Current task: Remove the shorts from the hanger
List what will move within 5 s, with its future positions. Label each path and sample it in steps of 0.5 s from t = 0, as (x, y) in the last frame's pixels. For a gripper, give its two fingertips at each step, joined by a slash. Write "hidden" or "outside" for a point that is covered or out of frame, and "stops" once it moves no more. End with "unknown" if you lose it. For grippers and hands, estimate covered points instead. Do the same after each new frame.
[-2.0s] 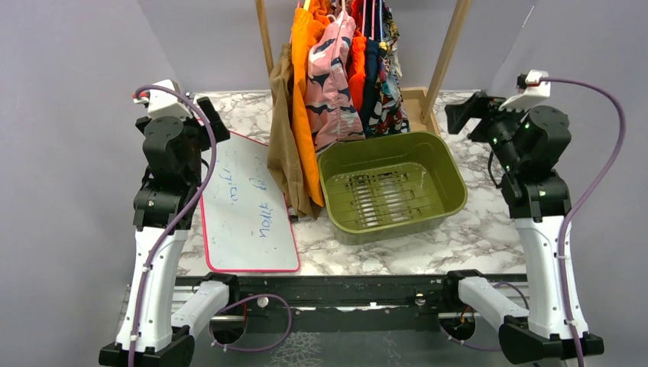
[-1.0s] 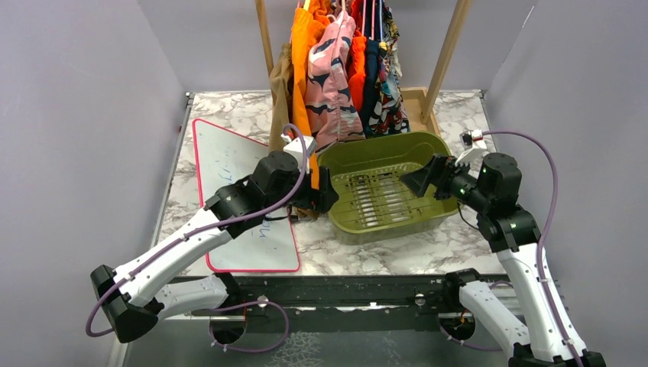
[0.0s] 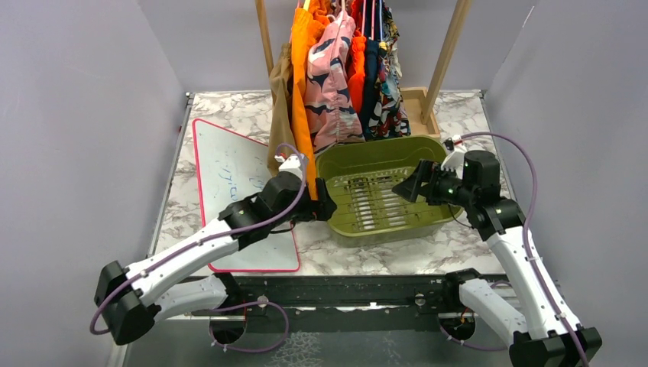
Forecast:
pink-framed whiteboard: (244, 200) (244, 200) (244, 200) (228, 199) (211, 198) (208, 198) (201, 198) (180, 195) (165, 194) (158, 194) (153, 194)
green plastic basket: (389, 190) (392, 190) (400, 191) stops
robot's left gripper: (308, 204)/(335, 205) (286, 203)/(315, 200) (287, 209)/(313, 204) (272, 205)/(295, 198) (249, 196)/(273, 186) (264, 204)/(285, 194) (254, 222)/(276, 207) (227, 211)/(250, 194) (237, 194)/(260, 181) (232, 201)/(254, 186) (212, 202)/(234, 184)
robot's right gripper: (394, 188)/(416, 190) (408, 174)/(437, 179) (420, 166)/(450, 173) (413, 174)/(442, 180) (410, 176)/(438, 182) (408, 176)/(436, 182) (406, 179)/(434, 185) (405, 181)/(433, 186) stops

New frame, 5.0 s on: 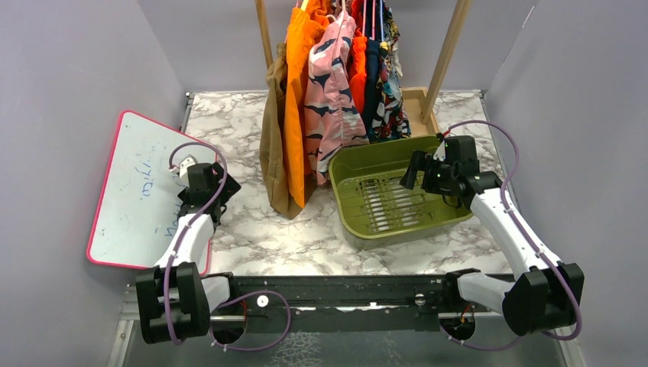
green plastic basket: (403, 192) (403, 192) (424, 187) (424, 187) (423, 183) (428, 177) (428, 179) (428, 181) (436, 175) (447, 174) (449, 180)
robot's left gripper: (210, 201)/(232, 183) (233, 193)/(254, 178) (251, 191)/(270, 184) (289, 192)/(308, 198) (348, 212)/(366, 229) (359, 185)/(382, 203) (353, 146)/(378, 160) (363, 173)/(383, 187) (379, 190)/(401, 201) (391, 202)/(414, 212) (391, 199)/(415, 210)
robot's right gripper: (402, 182)/(428, 187) (418, 168)/(447, 176) (432, 135)/(461, 144) (461, 161)/(487, 182) (462, 185)/(486, 209) (477, 143)/(501, 164) (477, 153)/(502, 176) (459, 184)/(481, 208) (464, 157)/(488, 177) (475, 148)/(502, 166) (481, 151)/(509, 168)

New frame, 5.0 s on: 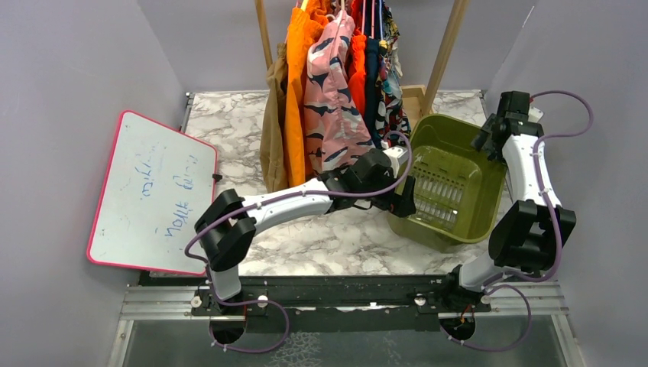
green plastic basket: (449, 180) (450, 181) (465, 185) (478, 185) (482, 185) (488, 184) (499, 184) (502, 183) stops
robot's left gripper: (391, 199)/(415, 210) (392, 197)/(415, 211) (415, 217)/(436, 229) (439, 224)/(459, 234) (447, 230)/(465, 241) (392, 225)/(412, 241) (314, 200)/(342, 207) (293, 206)/(321, 210) (276, 198)/(303, 198) (282, 175)/(306, 172) (279, 175)/(303, 170)
robot's right gripper: (481, 151)/(509, 168) (480, 144)/(508, 163) (456, 153)/(482, 170) (444, 142)/(468, 157) (436, 136)/(457, 149) (398, 157)/(419, 163) (403, 176)/(430, 181) (405, 175)/(433, 180) (398, 118)/(419, 118) (380, 60)/(396, 63) (377, 54)/(392, 57)

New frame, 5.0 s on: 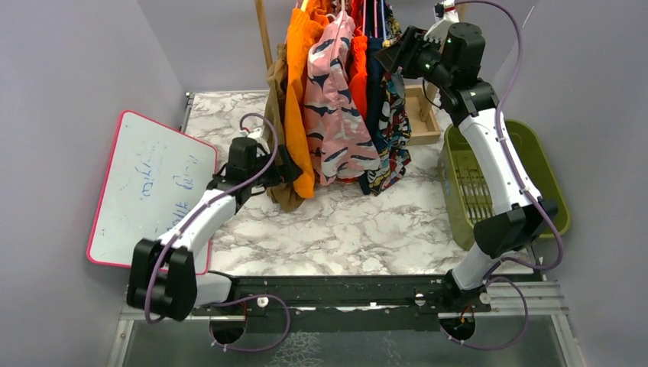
colourful comic-print shorts: (389, 112) (389, 112) (389, 112) (389, 113) (390, 112) (391, 109) (395, 110) (403, 138) (399, 188) (379, 211) (358, 219)
light blue wire hanger: (385, 22) (385, 22) (385, 23) (385, 23) (387, 20) (389, 17) (398, 27) (414, 85) (404, 166) (364, 205) (336, 204)
robot's left gripper: (279, 175)/(302, 170) (264, 186)/(290, 186) (259, 193)/(285, 193) (257, 194)/(284, 193) (256, 195)/(283, 194) (256, 195)/(283, 194) (255, 194)/(283, 194) (252, 192)/(280, 191) (252, 191)/(280, 191) (252, 187)/(280, 188) (260, 179)/(286, 184)
robot's right gripper: (377, 54)/(393, 57) (377, 58)/(396, 61) (380, 57)/(397, 61) (384, 62)/(398, 65) (379, 53)/(383, 52) (386, 48)/(387, 48) (403, 43)/(404, 43) (418, 127)/(419, 127) (420, 209)/(421, 209) (400, 239)/(401, 239) (375, 230)/(376, 230)

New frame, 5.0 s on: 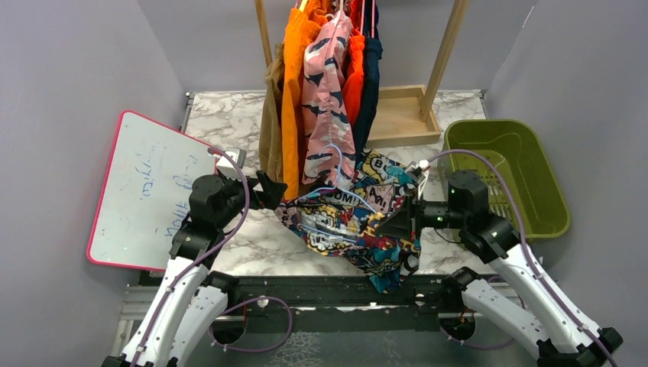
colourful comic-print shorts: (358, 219) (351, 227) (346, 227) (344, 225) (343, 225) (343, 225) (341, 225) (335, 229) (332, 231) (323, 221) (319, 220)
light blue wire hanger: (336, 203) (326, 218) (321, 211) (318, 205) (317, 205) (313, 204) (305, 201) (297, 205) (292, 203) (281, 190) (286, 191)
robot's left gripper: (260, 179)/(286, 184) (273, 179)/(294, 189) (320, 187)/(337, 197) (320, 161)/(328, 163) (320, 172)/(326, 174) (321, 173)/(321, 173) (305, 172)/(305, 172) (299, 175)/(299, 175) (288, 174)/(288, 174) (263, 165)/(263, 165) (260, 170)/(260, 170)
robot's right gripper: (376, 230)/(376, 229) (370, 241)/(370, 240) (362, 231)/(362, 230) (361, 225)/(361, 224) (359, 223)/(360, 223) (359, 224)/(359, 223) (356, 204)/(363, 196) (338, 214)/(342, 210) (352, 199)/(353, 198) (363, 148)/(363, 148) (366, 188)/(367, 188)

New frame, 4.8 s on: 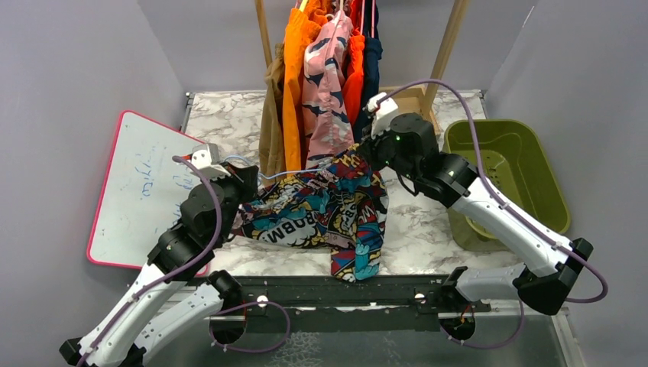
colourful comic-print shorts: (320, 212) (318, 230) stops
light blue wire hanger: (277, 186) (296, 197) (296, 202) (296, 208) (297, 211) (297, 212) (298, 213) (317, 214) (363, 201) (410, 177) (429, 151)
robot's left gripper: (255, 166)/(255, 166) (266, 174)/(266, 174) (276, 179)/(276, 179) (284, 183)/(284, 183) (286, 185)/(286, 185) (288, 186)/(288, 186) (290, 184)/(290, 184) (273, 181)/(300, 184) (266, 183)/(293, 184) (269, 187)/(296, 187) (270, 188)/(297, 188)
robot's right gripper: (360, 147)/(360, 147) (370, 200)/(370, 200) (362, 201)/(376, 195) (359, 213)/(374, 200) (351, 226)/(355, 219) (355, 227)/(355, 226) (350, 236)/(350, 235) (363, 229)/(364, 229) (410, 218)/(410, 218) (470, 190)/(470, 190) (453, 181)/(454, 181)

